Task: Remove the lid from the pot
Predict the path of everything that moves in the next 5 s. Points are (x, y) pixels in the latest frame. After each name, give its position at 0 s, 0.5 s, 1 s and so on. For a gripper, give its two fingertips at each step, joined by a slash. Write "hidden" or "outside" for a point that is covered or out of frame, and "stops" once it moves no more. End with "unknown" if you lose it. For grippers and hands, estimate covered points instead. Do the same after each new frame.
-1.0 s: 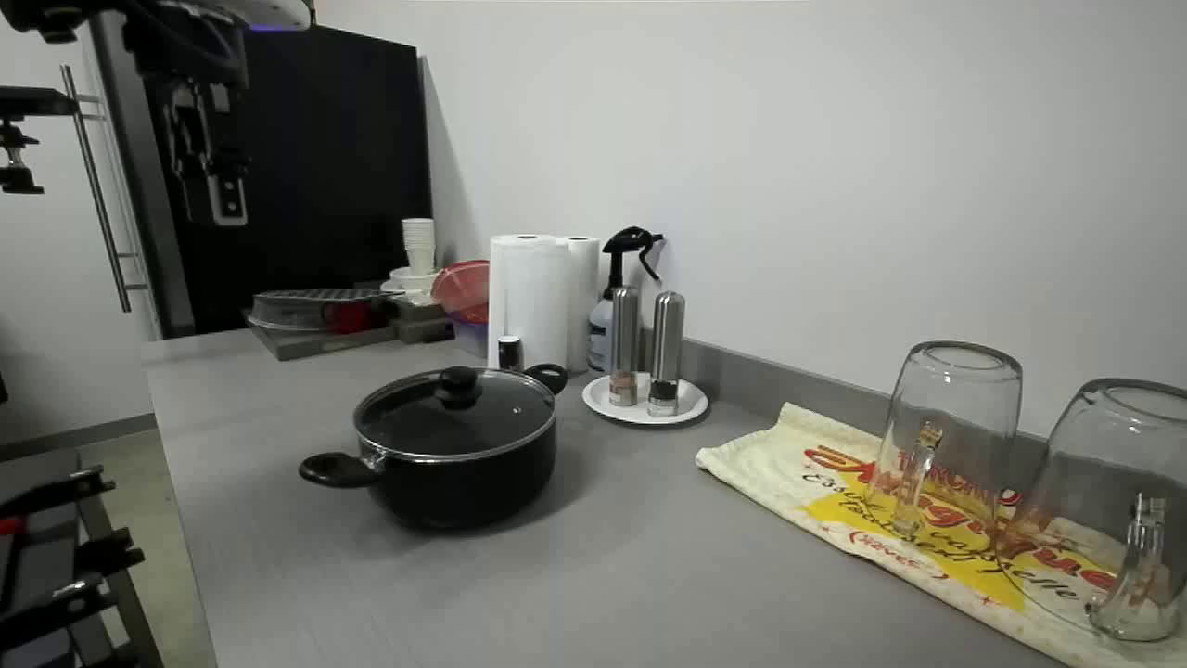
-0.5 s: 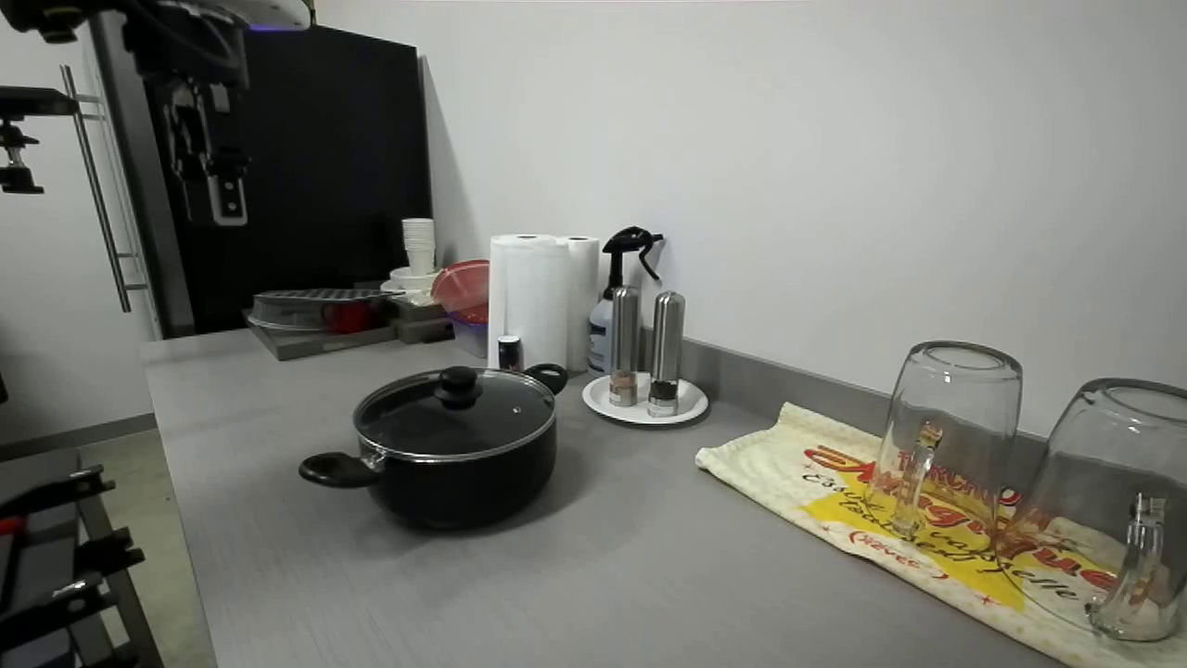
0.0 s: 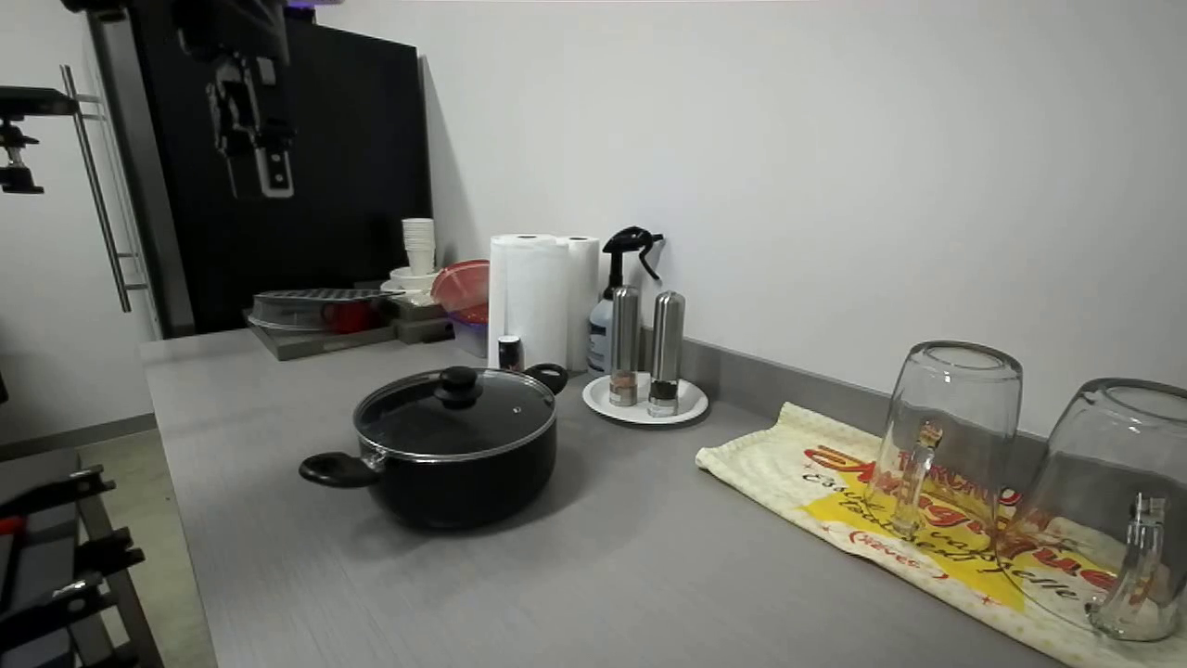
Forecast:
gripper: (279, 194)/(252, 199) (391, 217)/(356, 218) (439, 312)/(401, 303) (448, 315)/(410, 307) (446, 331)/(408, 321) (451, 331)/(414, 320) (495, 311)/(461, 304) (490, 358)/(460, 347) (480, 387)/(452, 373) (476, 395)/(450, 381) (469, 397)/(454, 388)

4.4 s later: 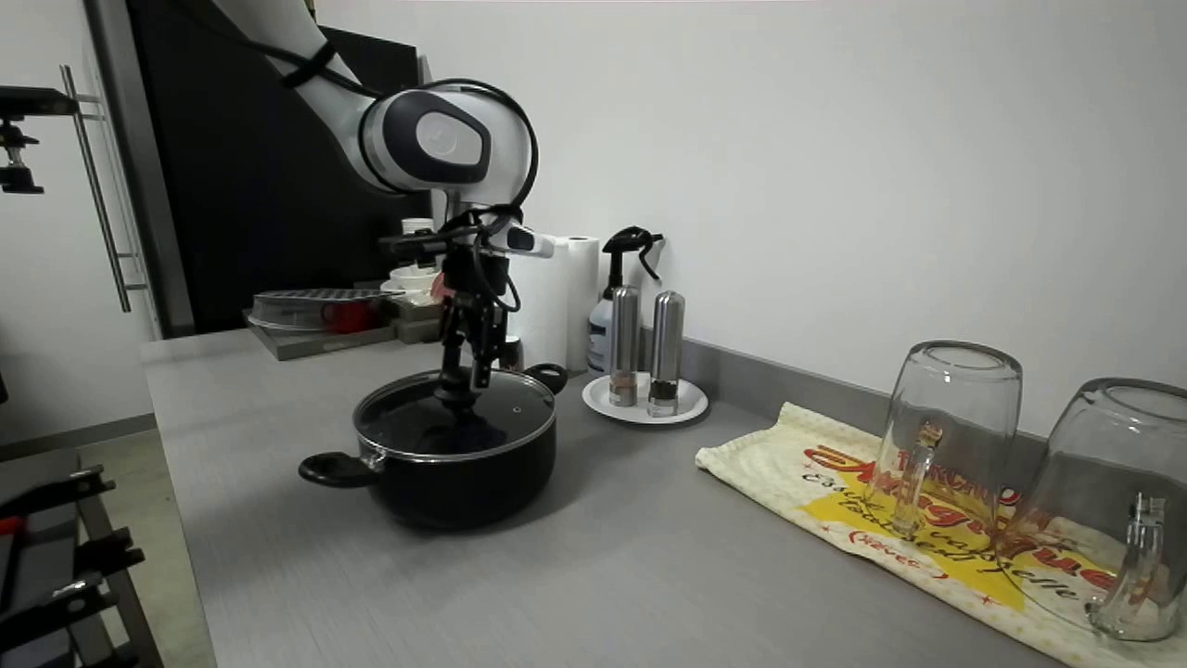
glass lid with black knob: (454, 412) (460, 401) (465, 390) (455, 341) (435, 265) (416, 216) (400, 277) (383, 338) (384, 360) (389, 372) (393, 383)
gripper: (478, 393)/(450, 379) (469, 396)/(454, 388) (470, 393)/(455, 385) (491, 280)/(474, 278) (453, 185)/(432, 192) (427, 189)/(405, 196) (418, 275)/(397, 279) (402, 332)/(379, 334) (388, 337)/(365, 339) (402, 353)/(380, 355) (407, 365)/(385, 368)

